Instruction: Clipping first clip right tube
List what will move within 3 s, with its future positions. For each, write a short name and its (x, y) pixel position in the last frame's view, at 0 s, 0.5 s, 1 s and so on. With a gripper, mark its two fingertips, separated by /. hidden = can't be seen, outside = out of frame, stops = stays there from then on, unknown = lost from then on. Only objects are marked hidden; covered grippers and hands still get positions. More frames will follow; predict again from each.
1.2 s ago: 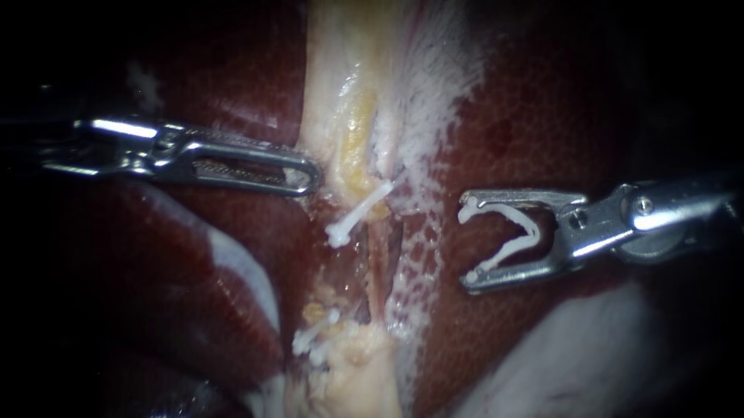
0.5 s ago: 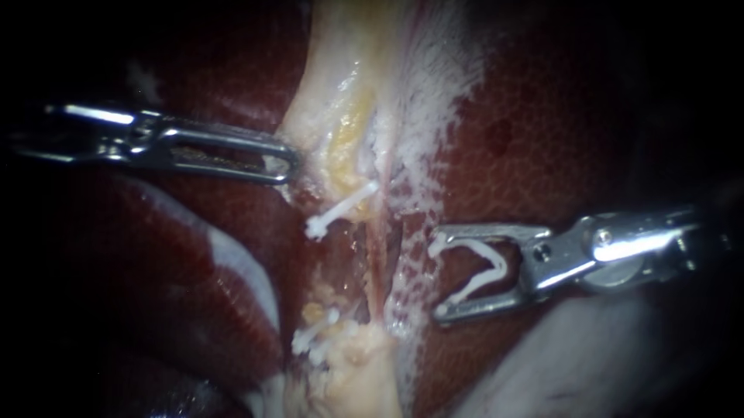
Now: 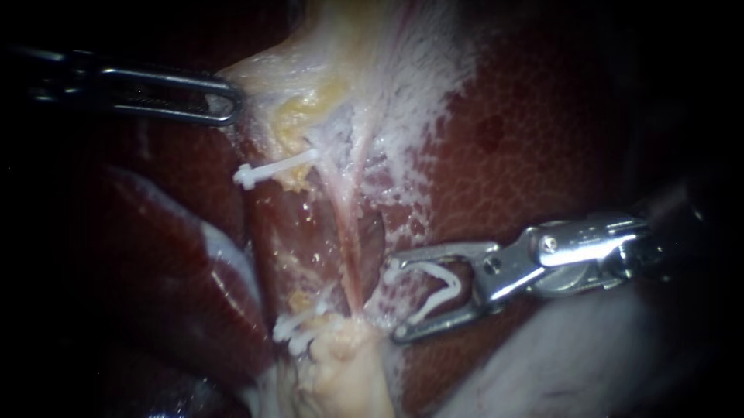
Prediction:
white surgical clip: (425, 291) (404, 297) (383, 302) (362, 308) (361, 305) stops
right gripper: (386, 261)/(395, 338) (367, 270)/(374, 341) (349, 279)/(353, 344) (330, 288)/(331, 347) (327, 292)/(327, 336) (323, 296)/(323, 326) (320, 301)/(319, 315)

